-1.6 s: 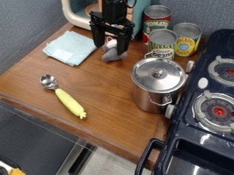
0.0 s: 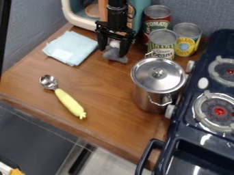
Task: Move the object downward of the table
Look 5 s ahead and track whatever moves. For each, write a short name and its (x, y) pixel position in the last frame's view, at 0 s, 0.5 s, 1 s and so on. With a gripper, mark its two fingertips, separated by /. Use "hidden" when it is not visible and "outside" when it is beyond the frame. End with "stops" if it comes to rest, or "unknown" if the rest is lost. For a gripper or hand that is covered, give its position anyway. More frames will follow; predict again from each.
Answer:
gray plush mouse: (115, 51) (111, 47) (107, 42) (95, 42) (93, 54) (99, 69) (104, 83) (101, 88) (98, 94) (98, 95) (98, 96)
black robot gripper: (102, 50)/(122, 57) (100, 47)/(116, 53) (98, 43)/(110, 50) (84, 41)/(97, 48) (82, 52)/(95, 60) (88, 67)/(100, 76) (94, 80)/(105, 89) (90, 86)/(101, 95) (87, 92)/(98, 100) (85, 91)/(101, 100) (83, 91)/(104, 101)

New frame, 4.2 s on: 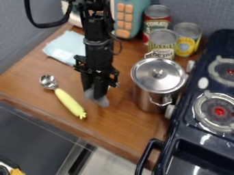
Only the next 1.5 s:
black robot gripper: (87, 90)/(98, 99) (84, 91)/(103, 101) (83, 91)/(105, 101) (84, 69)/(107, 79)

